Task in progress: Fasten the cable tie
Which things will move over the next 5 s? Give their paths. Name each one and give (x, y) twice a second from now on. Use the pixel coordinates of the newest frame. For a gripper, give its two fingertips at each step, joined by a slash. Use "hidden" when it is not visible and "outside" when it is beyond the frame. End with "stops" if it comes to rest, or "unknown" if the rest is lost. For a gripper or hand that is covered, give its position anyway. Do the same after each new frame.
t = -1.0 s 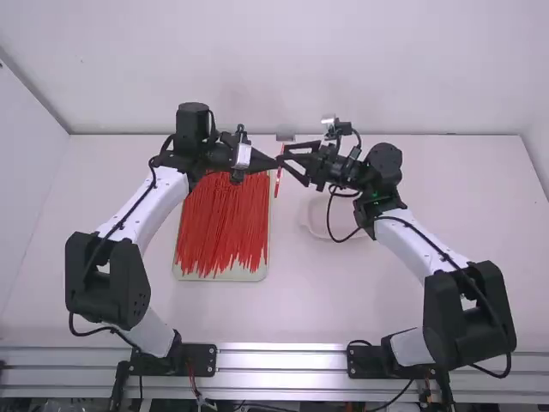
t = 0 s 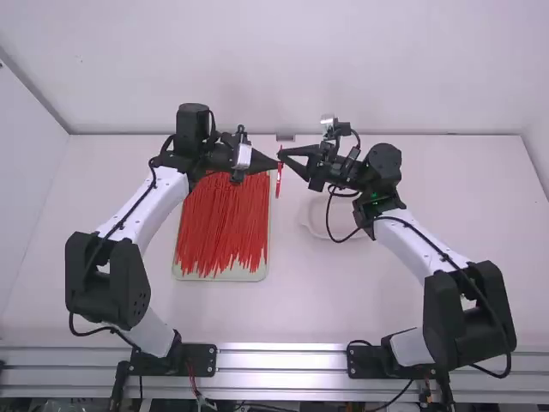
red cable tie: (279, 174) (279, 178) (279, 183) (279, 187) (279, 187) (280, 181) (281, 159) (281, 146) (281, 144) (283, 141) (286, 136)
robot's left gripper: (283, 166)/(283, 166) (283, 171)/(283, 171) (281, 188)/(281, 188) (279, 208)/(279, 208) (278, 210)/(278, 210) (278, 213)/(278, 213) (281, 192)/(281, 192) (282, 176)/(282, 176) (281, 181)/(281, 181) (281, 179)/(281, 179) (282, 159)/(279, 194)
robot's right gripper: (280, 152)/(280, 152) (280, 154)/(280, 154) (280, 155)/(280, 155) (284, 150)/(284, 150) (284, 149)/(284, 149) (288, 144)/(290, 137) (304, 152)/(311, 133) (294, 164)/(301, 144) (275, 168)/(279, 153) (273, 164)/(274, 162) (273, 166)/(273, 166)

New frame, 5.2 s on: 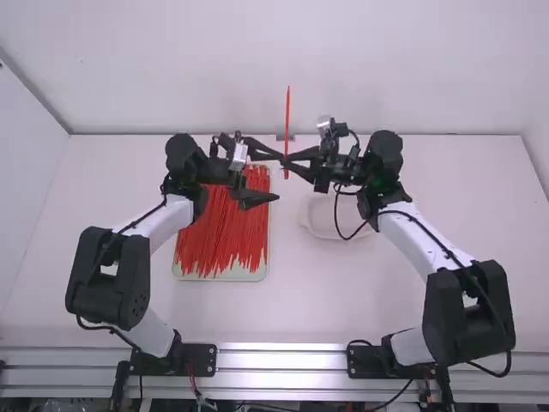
red cable tie: (287, 134) (325, 142) (342, 160) (343, 175) (337, 188) (330, 200) (329, 210) (330, 213) stops
robot's left gripper: (283, 156)/(279, 196) (268, 157)/(274, 185) (260, 171)/(271, 196) (254, 178)/(268, 202) (254, 179)/(268, 202) (254, 180)/(268, 202) (252, 179)/(267, 201) (247, 173)/(264, 194) (223, 178)/(241, 190) (208, 211)/(220, 215) (191, 243)/(193, 243)
robot's right gripper: (282, 159)/(282, 159) (316, 159)/(316, 159) (336, 175)/(336, 175) (340, 194)/(340, 194) (337, 205)/(337, 205) (321, 202)/(347, 199) (323, 204)/(353, 202) (323, 204)/(353, 199) (371, 199)/(397, 198) (380, 233)/(395, 233) (384, 255)/(385, 255)

